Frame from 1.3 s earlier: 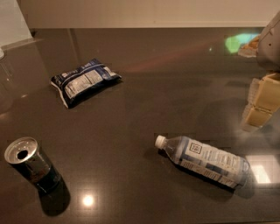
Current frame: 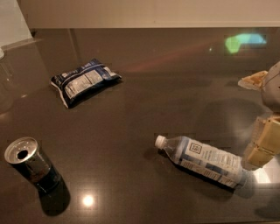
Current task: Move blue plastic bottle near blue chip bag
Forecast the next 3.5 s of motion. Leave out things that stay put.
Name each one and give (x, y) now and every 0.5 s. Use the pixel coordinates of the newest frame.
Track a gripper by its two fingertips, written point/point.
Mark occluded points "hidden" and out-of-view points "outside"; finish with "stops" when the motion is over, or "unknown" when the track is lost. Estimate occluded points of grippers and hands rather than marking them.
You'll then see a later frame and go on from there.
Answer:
robot gripper: (239, 83)/(245, 167) (235, 101)/(240, 187) (228, 116)/(230, 201) (219, 126)/(216, 204) (213, 128)/(208, 199) (205, 129)/(202, 164) (198, 126)/(197, 141) (193, 121)/(194, 129)

